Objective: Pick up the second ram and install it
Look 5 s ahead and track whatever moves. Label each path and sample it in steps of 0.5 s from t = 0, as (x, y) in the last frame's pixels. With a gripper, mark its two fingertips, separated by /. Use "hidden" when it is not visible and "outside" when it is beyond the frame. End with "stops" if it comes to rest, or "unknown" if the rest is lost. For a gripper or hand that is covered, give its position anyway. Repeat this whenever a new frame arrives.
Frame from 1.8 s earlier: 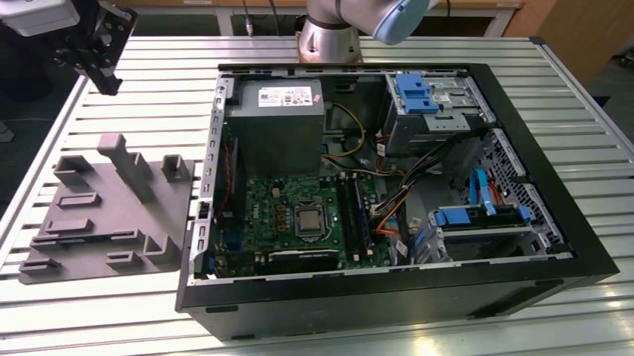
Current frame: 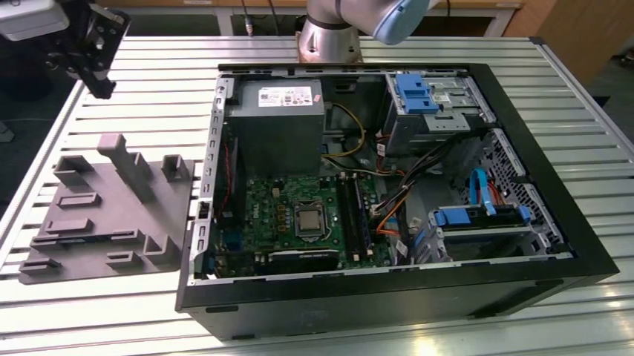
gripper: (107, 100)/(106, 100) (105, 101)/(105, 101) (104, 102)/(103, 102) (102, 103)/(101, 103) (100, 104)/(99, 104) (97, 105)/(97, 105) (95, 105)/(95, 105) (93, 106)/(93, 106) (91, 107)/(91, 107) stops

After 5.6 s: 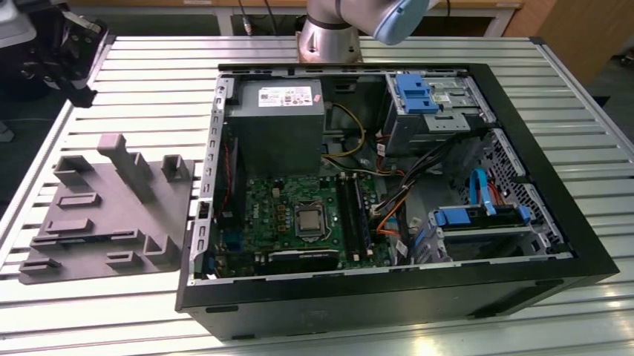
gripper: (87, 109)/(87, 109) (86, 110)/(85, 110) (84, 110)/(84, 110) (83, 110)/(82, 110) (81, 111)/(81, 111) (80, 111)/(80, 111) (78, 112)/(78, 112) (77, 112)/(77, 112) stops

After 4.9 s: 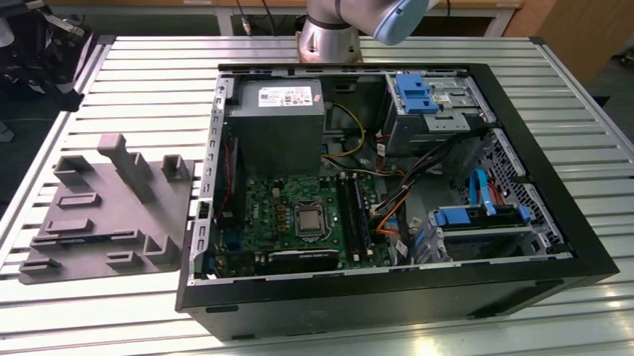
gripper: (74, 113)/(73, 113) (73, 113)/(72, 113) (72, 114)/(71, 114) (71, 114)/(70, 114) (69, 114)/(69, 114) (68, 115)/(67, 115) (66, 115)/(65, 115) (64, 116)/(64, 116) stops

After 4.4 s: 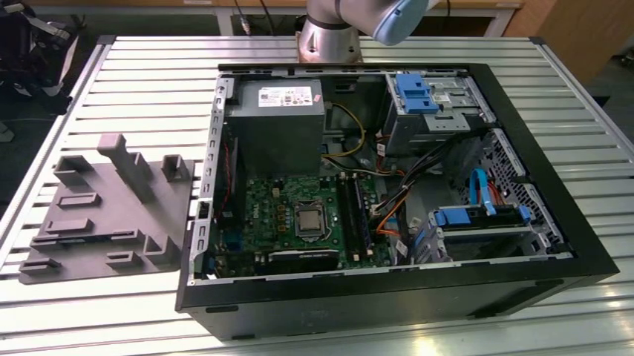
gripper: (62, 116)/(61, 116) (61, 117)/(60, 117) (59, 117)/(59, 117) (57, 118)/(57, 118) (55, 119)/(55, 119) (53, 120)/(52, 120) (51, 121)/(51, 121) (50, 122)/(50, 122) (49, 123)/(49, 123) stops

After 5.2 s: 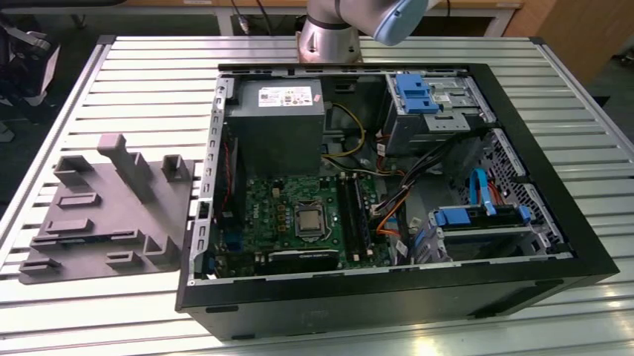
gripper: (46, 126)/(45, 126) (45, 127)/(44, 127) (44, 128)/(43, 128) (43, 129)/(42, 129) (42, 131)/(42, 131) (42, 133)/(41, 133) (41, 136)/(41, 136) (41, 138)/(41, 138) (41, 140)/(40, 140) stops

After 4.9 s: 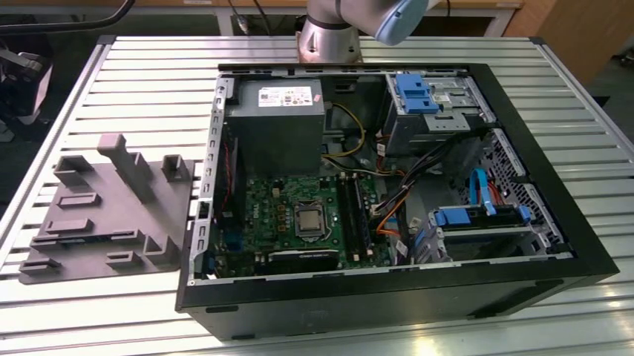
gripper: (40, 144)/(39, 144) (39, 145)/(39, 145) (38, 147)/(38, 147) (38, 148)/(37, 148) (38, 150)/(37, 150) (38, 151)/(37, 151) (38, 153)/(37, 153) stops

